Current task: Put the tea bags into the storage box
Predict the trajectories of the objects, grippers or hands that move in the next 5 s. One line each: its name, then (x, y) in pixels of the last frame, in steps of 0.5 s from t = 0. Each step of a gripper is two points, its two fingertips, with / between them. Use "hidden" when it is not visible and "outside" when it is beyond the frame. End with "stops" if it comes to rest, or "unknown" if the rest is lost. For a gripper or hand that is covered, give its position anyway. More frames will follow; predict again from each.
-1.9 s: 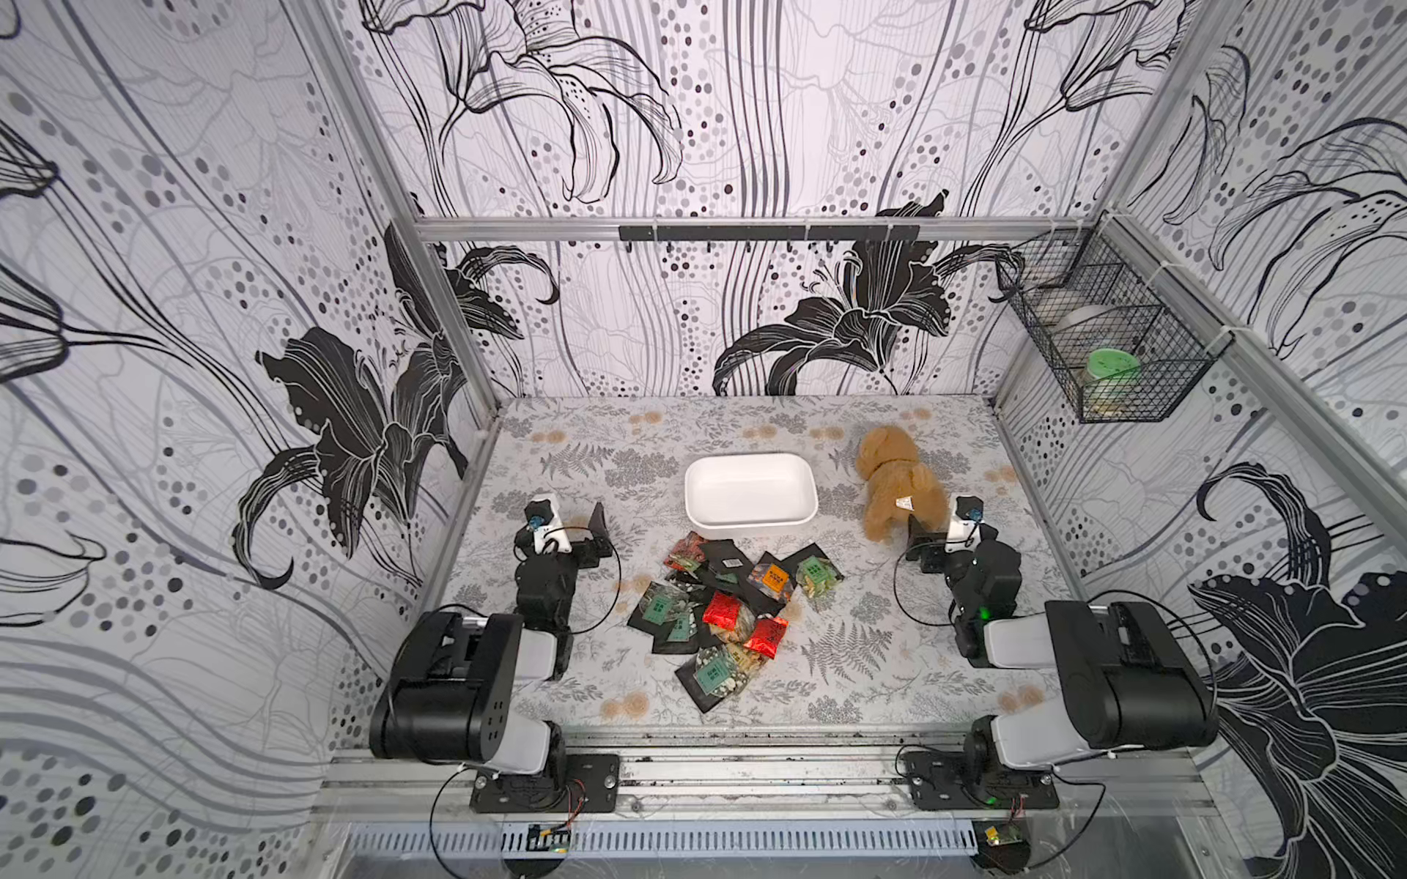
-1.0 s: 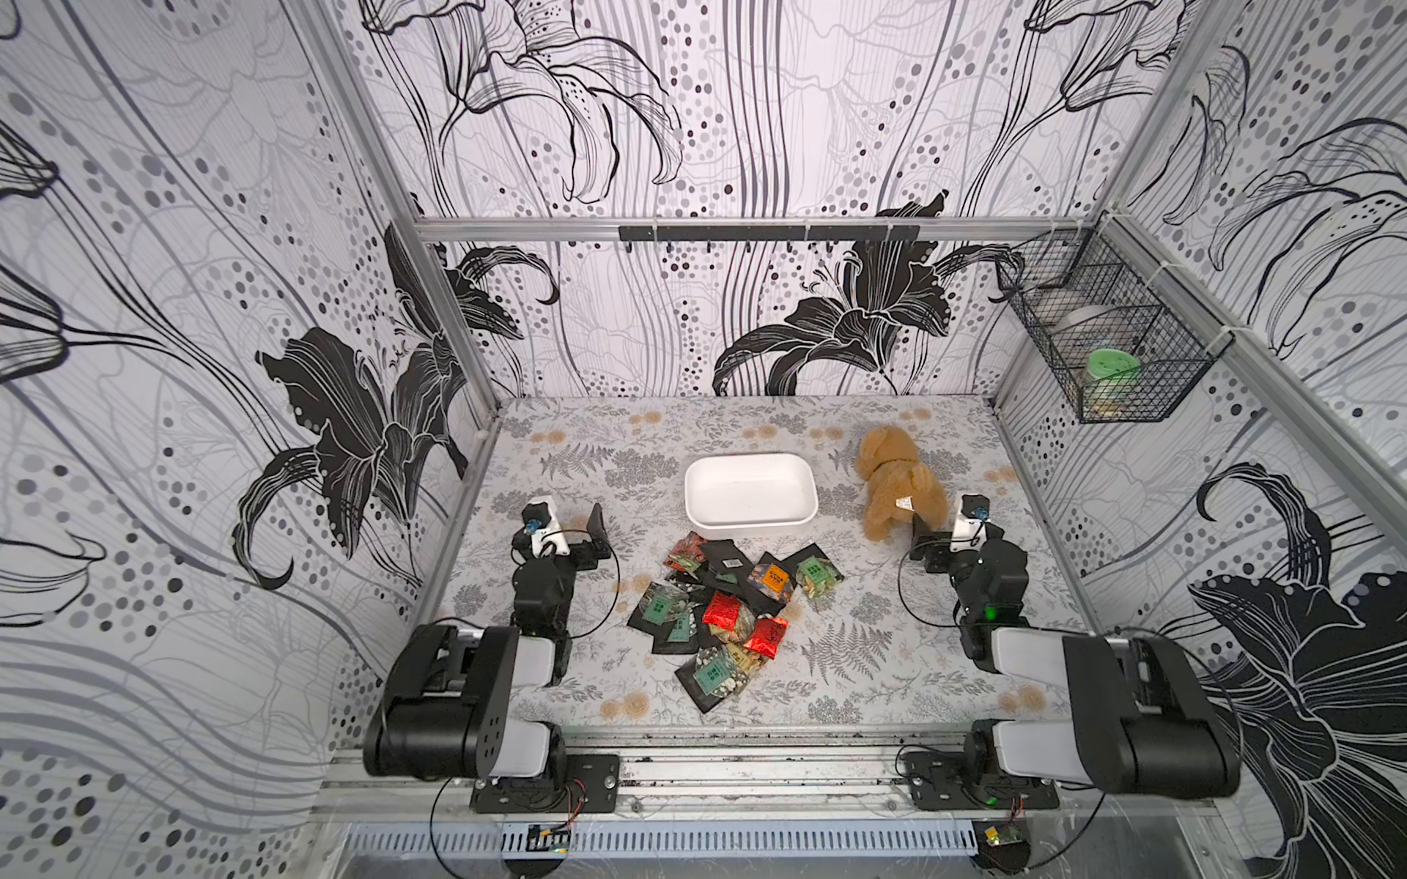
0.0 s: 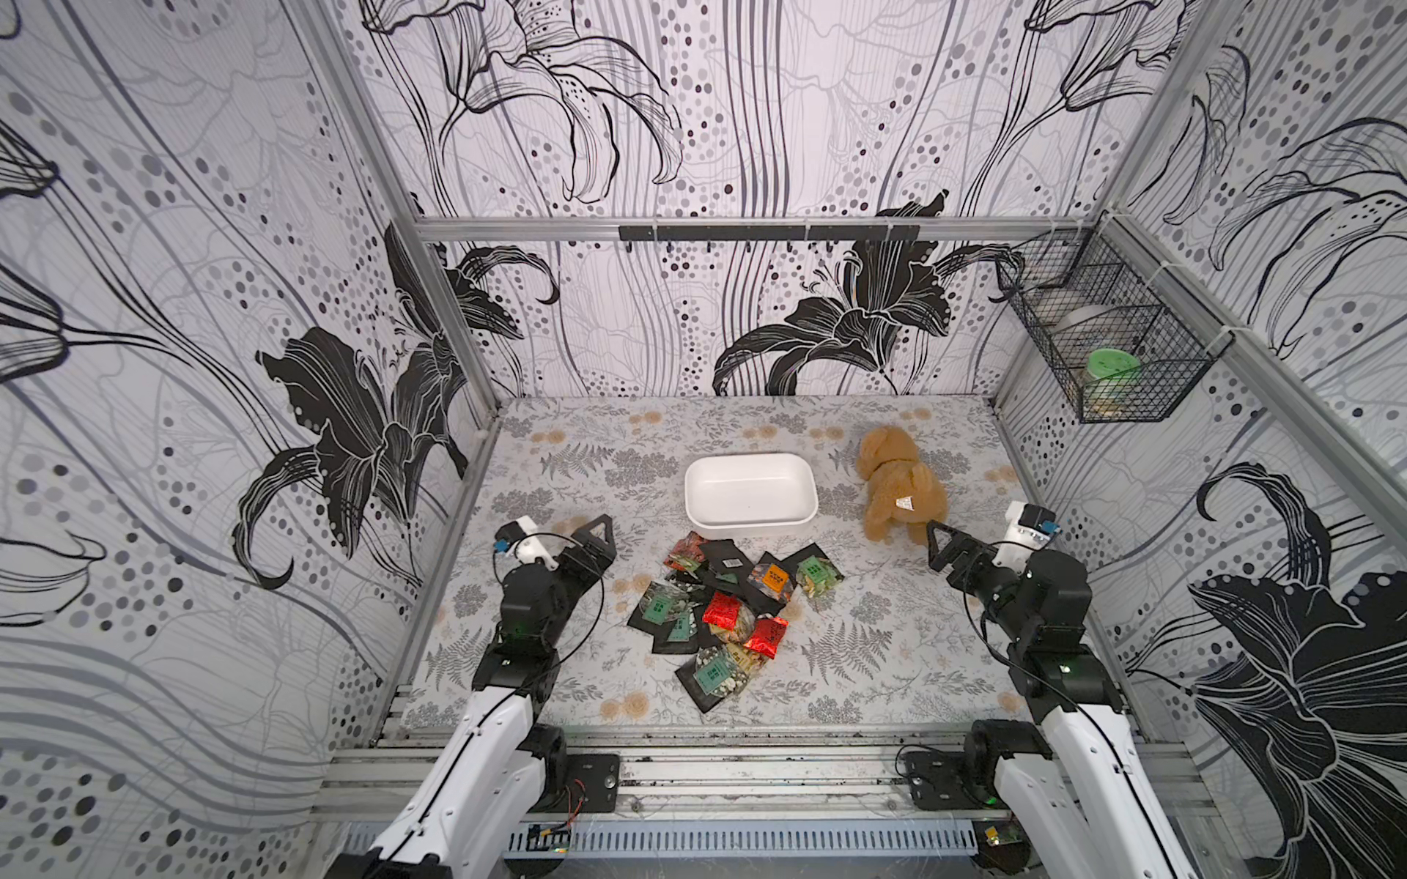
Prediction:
red tea bag: (765, 637) (765, 637) (765, 637) (769, 635) (766, 636) (760, 637) (759, 637) (758, 638) (754, 637) (748, 567) (751, 510)
robot's left gripper: (583, 547)/(612, 520) (690, 593)/(731, 583) (723, 644)/(753, 633) (734, 661)/(758, 644) (736, 663)/(759, 643) (742, 662)/(763, 643) (749, 656)/(765, 641) (754, 654)/(762, 648) (751, 651)/(753, 649) (741, 619)/(742, 619) (745, 497)/(746, 497)
robot's right gripper: (927, 525)/(968, 543) (815, 587)/(848, 574) (790, 612)/(806, 603) (790, 624)/(803, 617) (780, 626)/(794, 618) (777, 628)/(790, 619) (775, 630)/(788, 621) (774, 631)/(787, 622) (776, 624)/(791, 614) (815, 591)/(834, 584) (829, 586)/(849, 581)

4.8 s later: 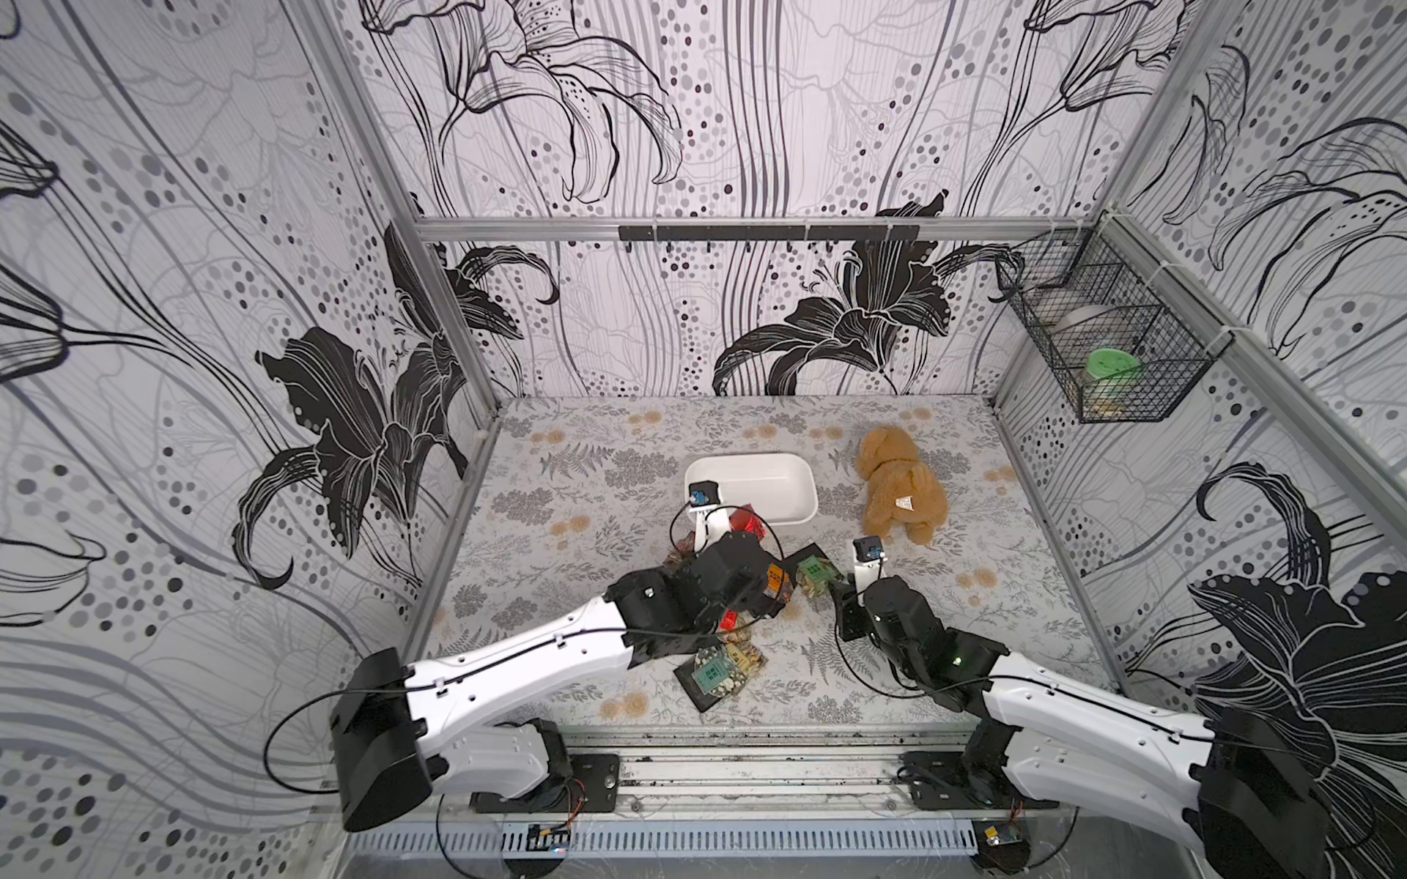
red tea bag: (745, 525) (761, 488) (756, 492) (747, 501) stops
robot's left gripper: (742, 538)/(743, 538) (755, 481)/(755, 481) (716, 475)/(753, 466) (676, 511)/(716, 498) (706, 591)/(739, 578) (737, 610)/(761, 597) (750, 583)/(770, 570) stops
robot's right gripper: (829, 586)/(849, 580) (829, 589)/(849, 583) (828, 592)/(848, 585) (827, 592)/(847, 586) (795, 562)/(814, 556) (779, 580)/(794, 575) (781, 578)/(793, 575) stops

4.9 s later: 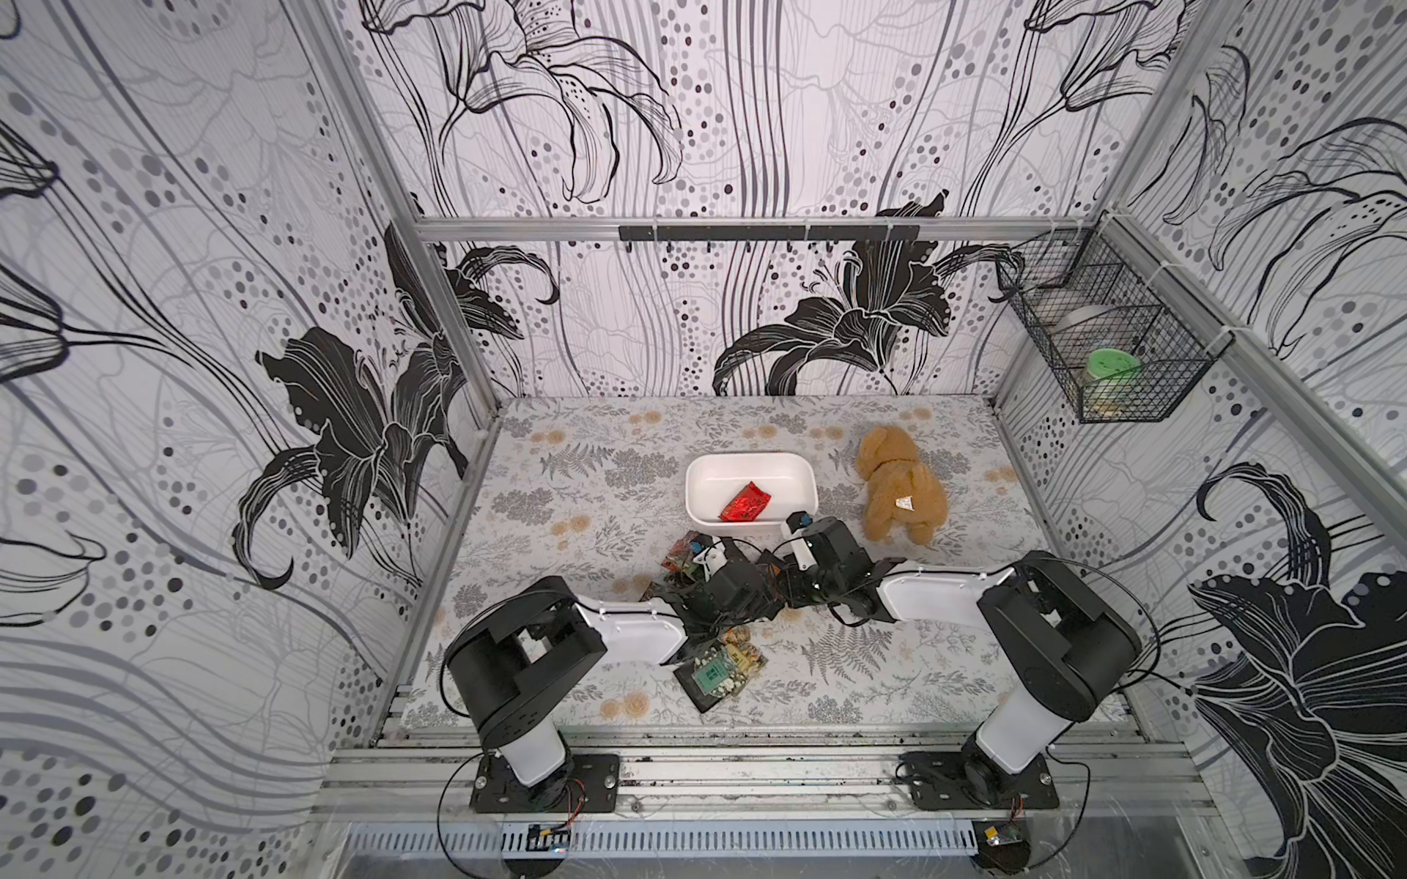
black tea bag with orange label: (772, 580) (772, 580) (772, 582) (772, 586) (772, 590) (773, 585) (768, 556) (763, 527) (768, 513) (773, 498) (774, 494)
robot's left gripper: (746, 590)/(765, 577) (749, 584)/(760, 575) (753, 580)/(753, 580) (755, 587)/(755, 587) (759, 590)/(762, 588) (764, 591)/(772, 583) (772, 586)/(772, 585) (757, 528)/(758, 528) (752, 461)/(753, 460) (724, 465)/(754, 455) (685, 487)/(720, 475)
robot's right gripper: (774, 584)/(784, 581) (771, 585)/(781, 582) (773, 577)/(783, 574) (778, 563)/(787, 561) (781, 573)/(787, 572) (779, 575)/(784, 575) (785, 576)/(791, 575) (829, 550)/(838, 550) (830, 553)/(845, 552) (822, 554)/(847, 552) (808, 558)/(844, 553)

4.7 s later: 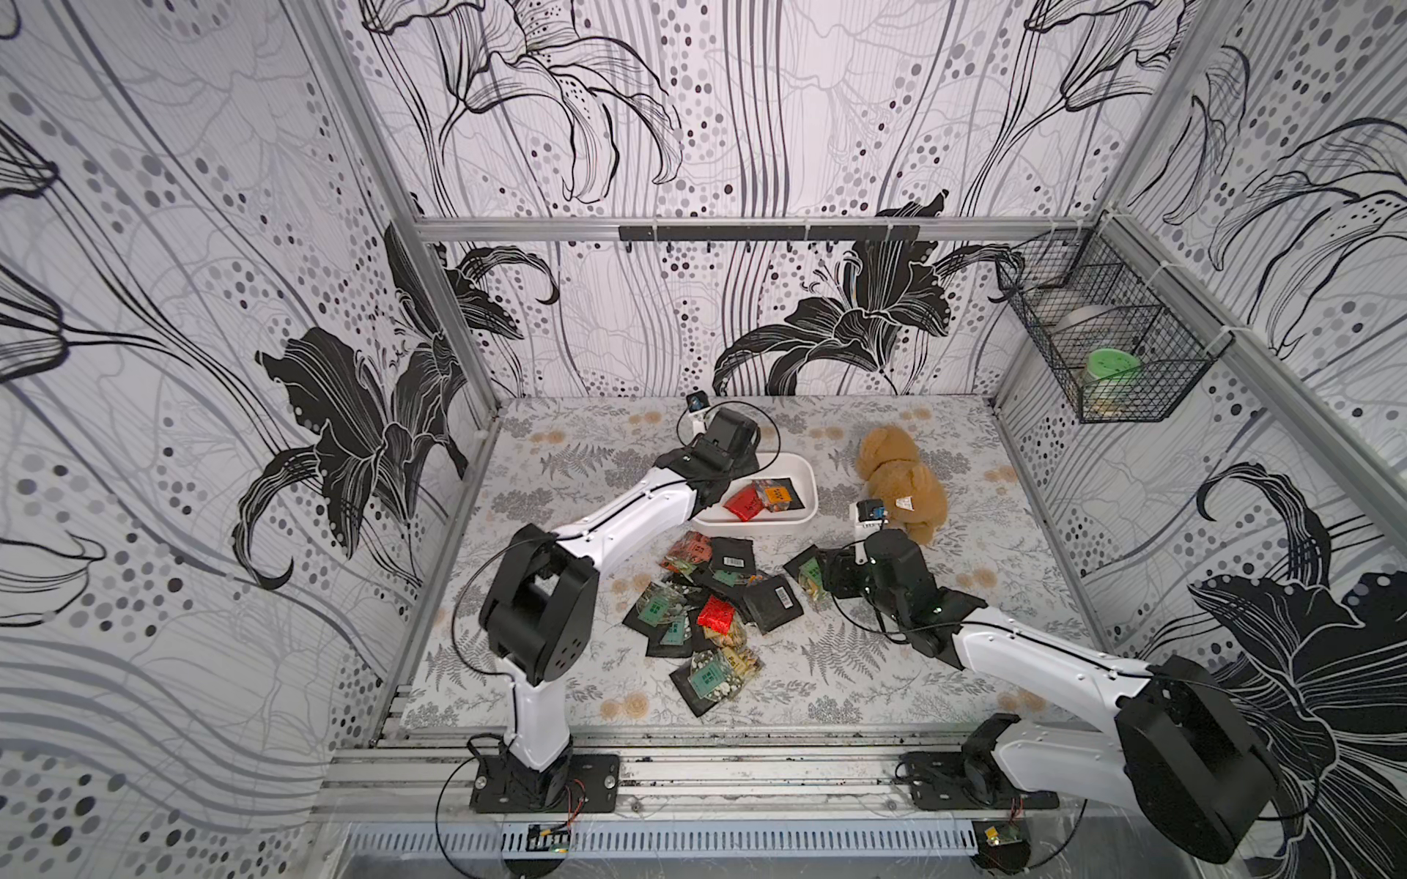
robot's left gripper: (702, 456)/(736, 445) (696, 546)/(729, 534) (743, 602)/(762, 594) (748, 607)/(770, 597) (744, 611)/(767, 601) (745, 615)/(765, 605) (756, 611)/(771, 603) (763, 609)/(774, 602) (770, 612)/(780, 606) stops
robot's right gripper: (816, 554)/(849, 551) (792, 569)/(822, 561) (775, 585)/(788, 580) stops

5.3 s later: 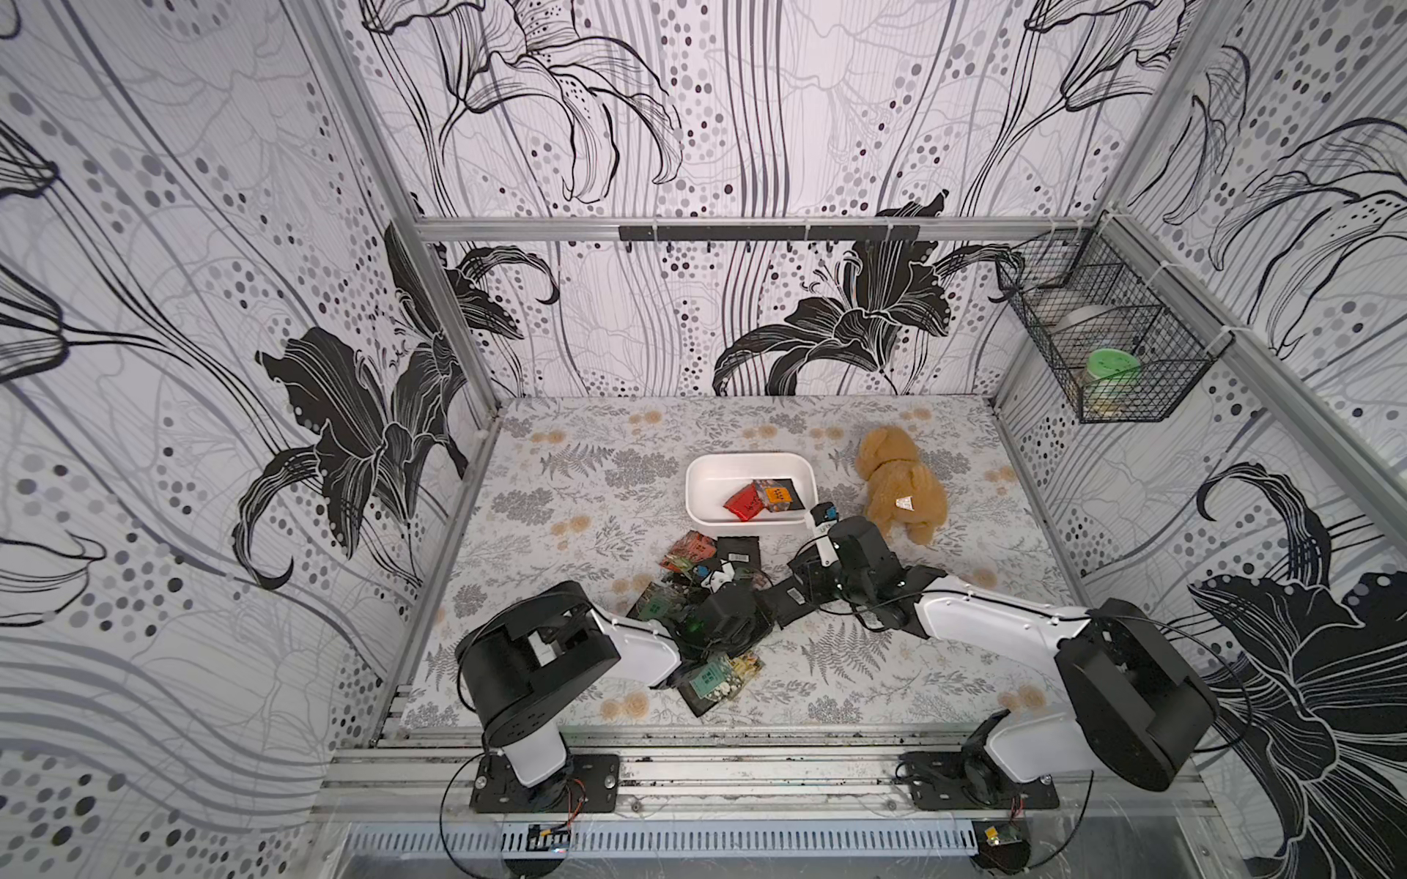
black tea bag with barcode: (785, 600) (784, 591) (779, 569) (772, 511) (774, 480) (780, 494) stops
robot's left gripper: (773, 611)/(773, 611) (775, 616)/(775, 616) (761, 581)/(761, 581) (752, 492)/(752, 492) (753, 474)/(753, 474) (699, 476)/(734, 467) (670, 568)/(705, 558) (663, 644)/(696, 631) (665, 683)/(694, 669) (668, 690)/(695, 677) (676, 693)/(699, 681)
robot's right gripper: (799, 570)/(801, 570) (821, 570)/(823, 570) (843, 558)/(845, 558) (843, 558)/(846, 558) (841, 556)/(844, 556) (837, 557)/(844, 557) (782, 589)/(790, 583) (756, 618)/(764, 614) (711, 664)/(715, 662) (723, 666)/(726, 665) (725, 668)/(727, 667)

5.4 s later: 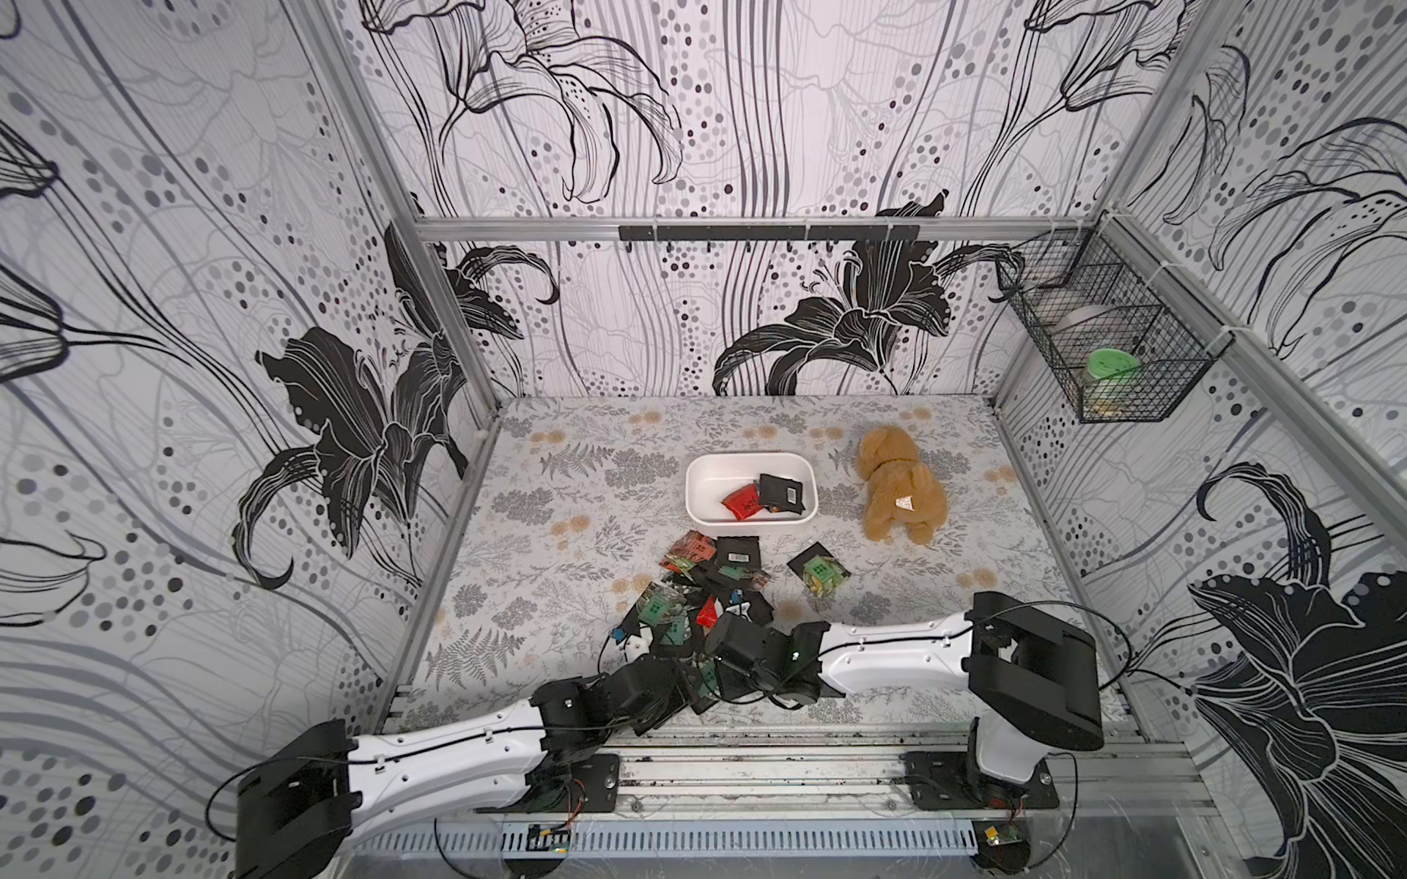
black tea bag with teal label: (706, 681) (706, 679) (706, 677) (705, 676) (701, 675) hidden hidden (763, 483) (759, 501) stops
robot's left gripper: (684, 693)/(701, 681) (690, 687)/(702, 677) (697, 685)/(704, 678) (702, 681)/(703, 681) (698, 675)/(698, 675) (705, 598)/(706, 598) (746, 476)/(747, 476) (750, 469)/(760, 465) (670, 462)/(712, 448) (663, 567)/(704, 554) (686, 647)/(724, 635)
robot's right gripper: (725, 668)/(727, 667) (724, 667)/(726, 667) (723, 667)/(725, 667) (726, 667)/(728, 666) (764, 623)/(773, 621) (831, 594)/(843, 591) (831, 584)/(859, 580) (833, 589)/(864, 584) (829, 592)/(865, 587) (825, 595)/(860, 589) (804, 595)/(833, 595)

